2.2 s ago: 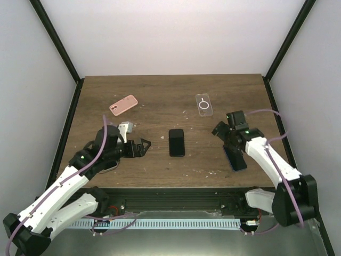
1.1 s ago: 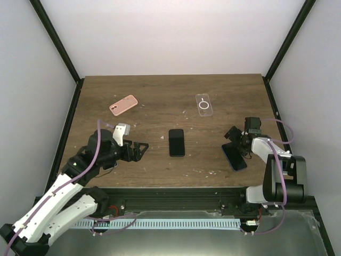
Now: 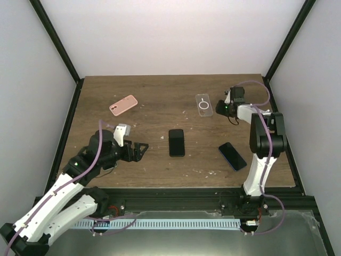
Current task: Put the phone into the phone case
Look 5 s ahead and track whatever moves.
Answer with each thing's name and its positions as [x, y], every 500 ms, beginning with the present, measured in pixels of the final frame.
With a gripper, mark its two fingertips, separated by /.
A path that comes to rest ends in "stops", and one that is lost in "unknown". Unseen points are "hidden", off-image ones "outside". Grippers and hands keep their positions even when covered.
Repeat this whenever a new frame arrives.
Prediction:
clear phone case: [204, 105] [204, 105] [202, 113] [200, 122] [201, 132] [201, 142] stops
robot's right gripper: [216, 108]/[220, 109] [211, 105]/[215, 106] [209, 106]/[211, 106] [207, 120]/[208, 120] [208, 141]/[209, 141] [207, 145]/[215, 145] [207, 136]/[218, 133] [213, 143]/[229, 139] [217, 150]/[234, 144] [219, 150]/[234, 145] [219, 148]/[233, 143]

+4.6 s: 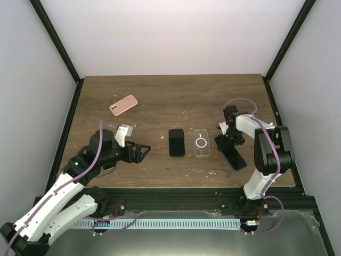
blue-edged phone: [233, 157] [230, 151] [227, 143] [222, 130] [222, 130] [222, 130] [220, 132] [213, 136] [203, 139] [201, 142] [201, 142]
robot's right gripper: [219, 150]/[234, 145] [219, 147]/[232, 143] [215, 135]/[228, 131] [211, 123]/[227, 121] [214, 129]/[228, 126] [216, 133]/[229, 130] [213, 133]/[227, 131] [208, 136]/[222, 136] [194, 140]/[208, 140] stops

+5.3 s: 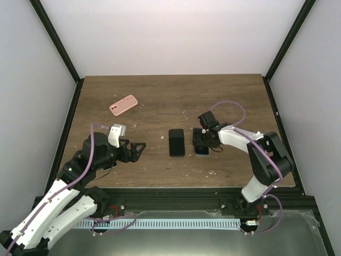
clear phone case: [201, 142] [202, 143] [203, 143] [197, 146] [190, 147] [179, 147] [168, 151] [168, 151] [172, 152] [175, 152] [175, 151]
blue-edged phone: [201, 142] [202, 142] [202, 142] [197, 145] [190, 146] [179, 146] [168, 150] [168, 150] [172, 151] [175, 151] [175, 151]
black phone: [177, 142] [177, 142] [177, 142] [177, 142] [175, 142] [165, 142] [156, 143] stops
robot's left gripper: [129, 141]/[145, 145] [129, 141]/[146, 144] [132, 142]/[146, 144] [142, 145]/[154, 145] [157, 152]/[166, 150] [157, 154]/[165, 152] [158, 151]/[164, 149] [159, 150]/[164, 150] [165, 153]/[168, 152] [167, 153]/[170, 152] [169, 151]/[170, 150]
robot's right gripper: [194, 141]/[207, 143] [193, 139]/[211, 141] [197, 138]/[213, 139] [195, 141]/[206, 141] [190, 148]/[200, 147] [177, 148]/[186, 146] [173, 154]/[181, 153] [171, 153]/[178, 154] [180, 154]/[186, 155] [183, 156]/[189, 156] [180, 153]/[184, 154]

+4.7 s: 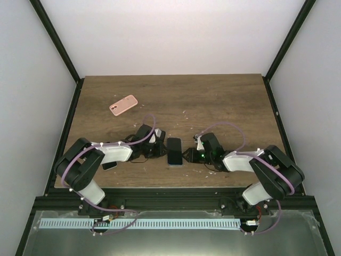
clear phone case: [175, 152] [176, 151] [176, 152] [174, 152] [173, 151] [174, 151] [174, 150] [172, 150] [170, 151] [167, 151] [167, 149]
blue-edged phone: [175, 151] [176, 151] [176, 151] [174, 151] [173, 151] [174, 150] [174, 150] [172, 150] [170, 150] [167, 151] [167, 148]
robot's left gripper: [166, 151]/[168, 151] [169, 150]/[170, 150] [169, 152]/[171, 151] [167, 152]/[168, 152] [166, 152]/[167, 151] [167, 155]/[169, 154] [163, 151]/[169, 149] [155, 139]/[161, 138] [161, 140]/[161, 140] stops
robot's right gripper: [182, 155]/[187, 155] [180, 152]/[184, 153] [180, 153]/[184, 154] [179, 151]/[181, 154] [177, 149]/[179, 152] [177, 154]/[178, 156] [177, 153]/[178, 153] [178, 149]/[178, 149] [174, 156]/[174, 155] [173, 154]/[172, 154] [173, 151]/[172, 151]

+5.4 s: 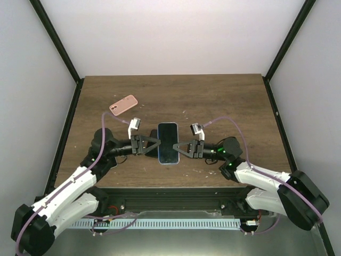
clear phone case: [168, 143] [168, 143] [170, 137] [170, 137] [169, 141] [168, 152] [169, 153] [170, 147] [169, 138] stops
blue-edged phone: [168, 143] [168, 143] [170, 137] [170, 137] [169, 141] [168, 152] [169, 153] [170, 147] [169, 138] stops
robot's left gripper: [160, 143]/[161, 142] [161, 143]/[161, 142] [161, 148]/[161, 146] [161, 149]/[161, 148] [160, 148]/[162, 146] [160, 140]/[162, 140] [160, 139]/[161, 139] [156, 143]/[160, 143] [160, 149]/[162, 148] [160, 149]/[161, 148] [156, 150]/[160, 149]
robot's right gripper: [173, 146]/[173, 146] [173, 146]/[173, 146] [174, 139]/[174, 140] [174, 139]/[173, 140] [173, 144]/[173, 144] [173, 155]/[173, 155] [174, 156]/[173, 156] [175, 149]/[175, 149] [173, 140]/[174, 140] [172, 142]/[173, 142] [174, 143]/[175, 143]

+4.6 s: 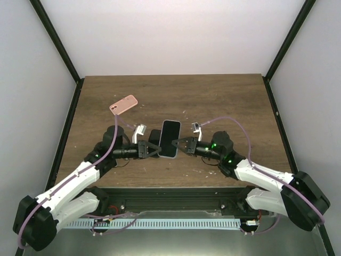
clear phone case: [169, 139] [172, 140] [191, 133] [195, 136] stops
blue-edged phone: [169, 139] [172, 139] [191, 133] [195, 136] stops
silver-edged phone: [108, 156] [108, 156] [108, 156] [108, 156] [108, 156] [108, 156] [108, 156] [113, 154] [127, 150] [136, 148] [136, 148]
robot's left gripper: [160, 149]/[161, 149] [156, 150]/[160, 149] [150, 150]/[161, 147] [137, 146]/[152, 142] [119, 146]/[135, 138] [95, 153]/[109, 140] [96, 160]/[110, 147] [106, 153]/[119, 141] [119, 150]/[131, 139] [128, 147]/[140, 137] [114, 115]/[122, 109]
robot's right gripper: [172, 142]/[173, 143] [176, 142]/[177, 142] [194, 135]/[196, 136] [196, 137]/[200, 139] [197, 129]/[209, 135] [199, 129]/[210, 134] [199, 134]/[208, 139] [199, 134]/[208, 138] [198, 134]/[207, 138] stops

